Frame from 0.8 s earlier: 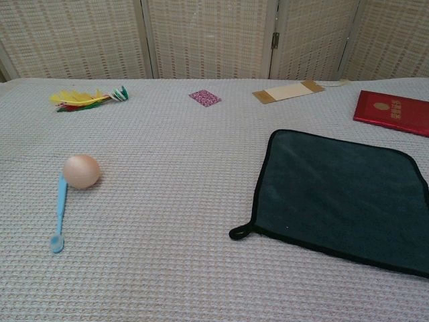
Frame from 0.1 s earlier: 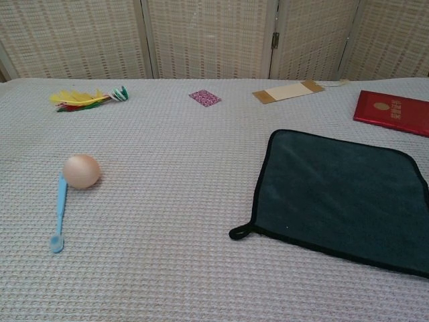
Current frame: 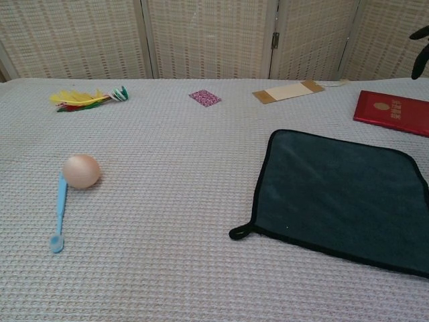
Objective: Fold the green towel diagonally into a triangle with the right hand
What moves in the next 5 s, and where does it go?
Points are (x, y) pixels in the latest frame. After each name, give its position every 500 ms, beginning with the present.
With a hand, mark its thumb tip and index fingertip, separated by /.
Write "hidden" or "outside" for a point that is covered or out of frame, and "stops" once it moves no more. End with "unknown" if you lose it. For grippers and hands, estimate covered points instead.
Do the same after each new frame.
green towel with yellow underside: (347, 198) (347, 198) (347, 198) (347, 198) (347, 198) (347, 198) (349, 201) (355, 206) (365, 213) (369, 216) (372, 218)
right robot hand: (428, 90)/(414, 78) (355, 102)/(345, 94) (303, 120)/(295, 114) (286, 132)/(278, 126) (284, 136)/(280, 131) (285, 134)/(282, 129) (313, 153)/(309, 148) (362, 185)/(356, 180) (415, 227)/(409, 221) (427, 250)/(426, 244) (428, 258)/(428, 252)

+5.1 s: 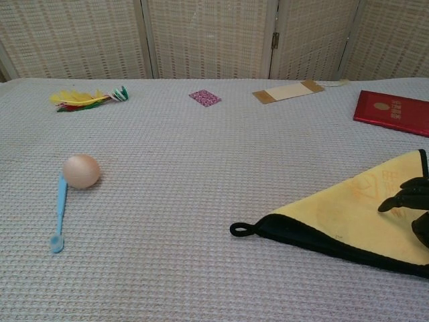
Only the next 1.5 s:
right robot hand: (428, 259)/(428, 253) (428, 248)/(391, 230) (428, 164)/(418, 138) outside

